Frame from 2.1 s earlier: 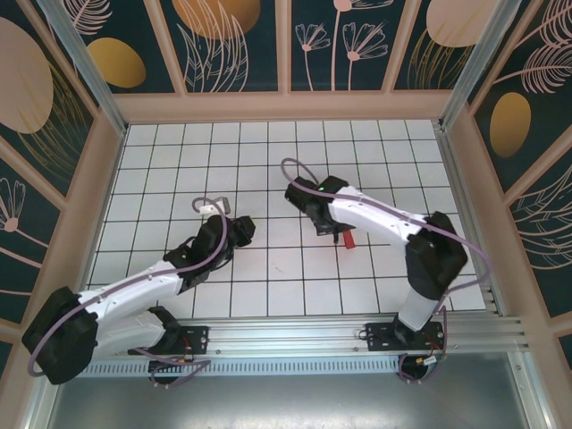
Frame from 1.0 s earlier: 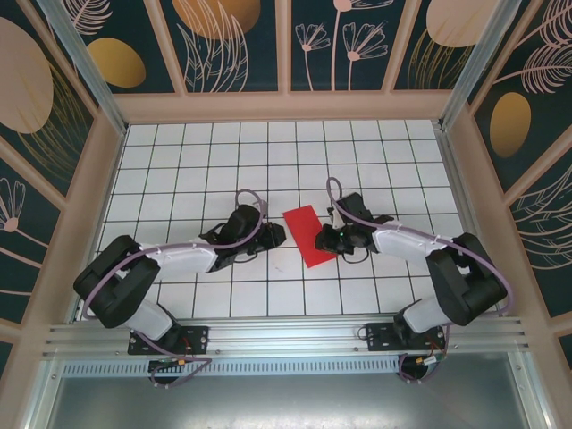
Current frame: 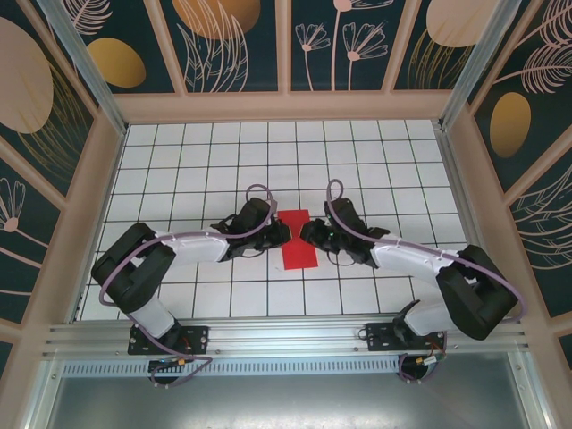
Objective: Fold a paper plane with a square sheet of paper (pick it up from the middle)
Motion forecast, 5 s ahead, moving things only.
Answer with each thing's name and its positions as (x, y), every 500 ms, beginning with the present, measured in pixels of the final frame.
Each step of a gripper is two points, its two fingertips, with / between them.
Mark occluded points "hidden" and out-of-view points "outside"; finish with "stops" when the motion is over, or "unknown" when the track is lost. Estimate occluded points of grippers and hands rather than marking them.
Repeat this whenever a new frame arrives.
robot's left gripper: (287, 235)/(289, 235) (284, 243)/(284, 243) (283, 244)/(284, 244) (284, 244)/(284, 244) (286, 243)/(287, 243) (287, 243)/(287, 243) (287, 243)/(287, 243) (287, 243)/(287, 243) (286, 242)/(291, 243) (290, 240)/(303, 246) (304, 258)/(319, 271)
robot's right gripper: (302, 234)/(308, 237) (311, 243)/(318, 246) (307, 245)/(314, 248) (312, 241)/(319, 244) (308, 243)/(314, 246) (311, 242)/(317, 246) (313, 245)/(317, 247) (312, 241)/(316, 244) (314, 240)/(314, 240) stops

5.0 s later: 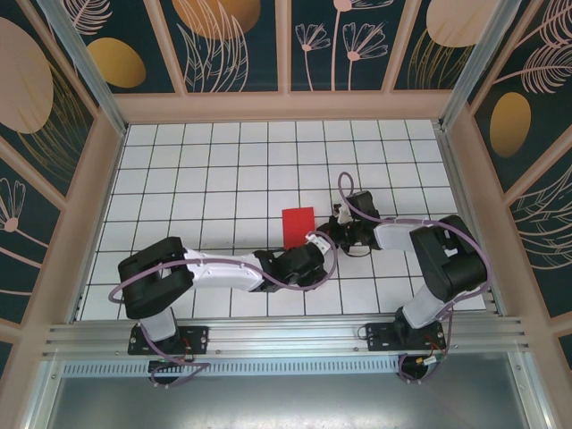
robot's left gripper: (304, 258)/(319, 271) (305, 258)/(308, 260) (305, 258)/(305, 258) (307, 263)/(307, 264) (303, 262)/(303, 262) (298, 255)/(299, 255) (299, 256)/(300, 256) (296, 257)/(297, 257) stops
robot's right gripper: (313, 239)/(313, 239) (313, 238)/(314, 239) (315, 237)/(320, 240) (311, 217)/(313, 219) (303, 224)/(304, 224) stops

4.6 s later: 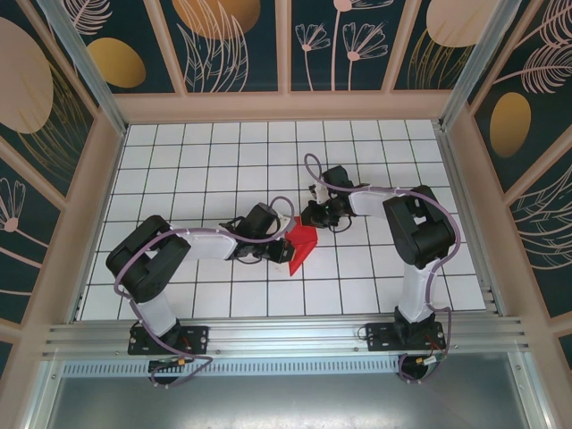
robot's right gripper: (302, 224)/(304, 224) (302, 224)/(304, 224) (302, 224)/(304, 224) (302, 224)/(304, 224) (302, 224)/(304, 224) (301, 222)/(305, 223) (304, 244)/(305, 244) (302, 251)/(303, 251) (306, 240)/(307, 241) (312, 243)/(313, 244) (314, 241)/(315, 242)

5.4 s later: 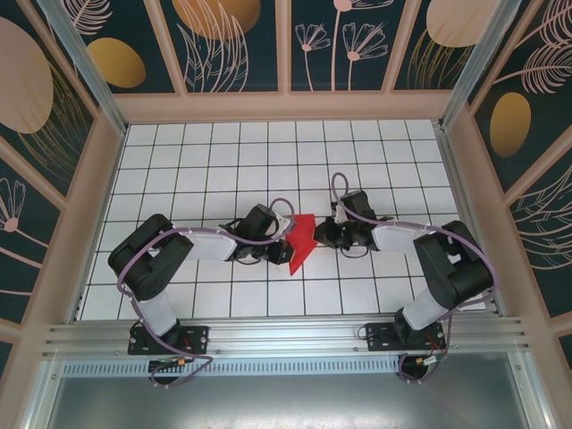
robot's right gripper: (313, 237)/(315, 238) (307, 242)/(308, 242) (306, 246)/(307, 247) (303, 253)/(304, 254) (298, 252)/(300, 252) (298, 260)/(300, 261) (294, 265)/(295, 266) (292, 267)/(293, 268) (291, 270)/(293, 270) (289, 270)/(290, 270) (308, 243)/(309, 244)

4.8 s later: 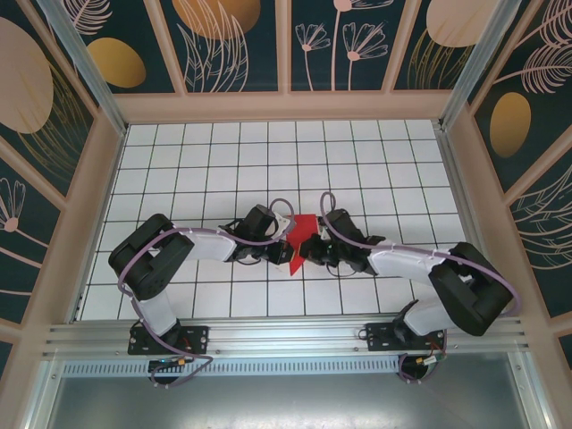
robot's left gripper: (292, 256)/(293, 256) (292, 256)/(293, 256) (292, 256)/(293, 256) (292, 256)/(293, 256) (292, 256)/(293, 256) (291, 255)/(293, 256) (280, 240)/(290, 243) (290, 250)/(291, 250) (289, 254)/(289, 254) stops
robot's right gripper: (300, 253)/(301, 254) (306, 251)/(308, 251) (309, 238)/(310, 238) (312, 239)/(313, 239) (315, 236)/(317, 237) (304, 236)/(306, 237) (304, 241)/(305, 242) (303, 241)/(304, 242) (300, 236)/(303, 237) (298, 253)/(300, 254) (291, 261)/(293, 261)

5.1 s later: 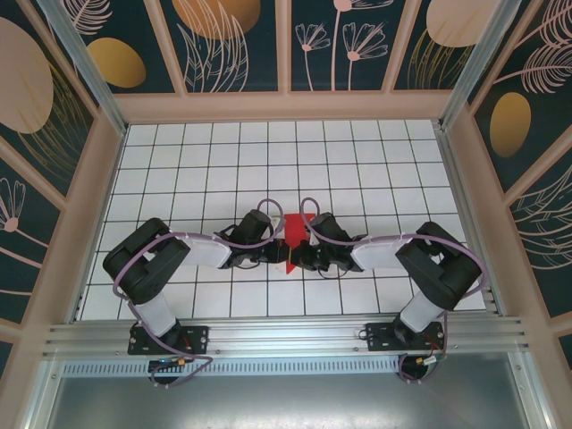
robot's left gripper: (288, 254)/(288, 254) (288, 254)/(289, 254) (288, 253)/(288, 254) (288, 254)/(288, 254) (287, 254)/(287, 254) (286, 244)/(289, 244) (284, 247)/(285, 247) (284, 249)/(284, 249) (284, 249)/(284, 249) (280, 249)/(284, 249) (276, 241)/(286, 244)
robot's right gripper: (291, 261)/(293, 262) (288, 266)/(290, 267) (292, 263)/(294, 264) (307, 246)/(309, 247) (316, 231)/(321, 234) (312, 233)/(319, 237) (310, 235)/(317, 239) (306, 240)/(313, 244) (301, 233)/(307, 236) (301, 236)/(302, 236) (301, 240)/(302, 240)

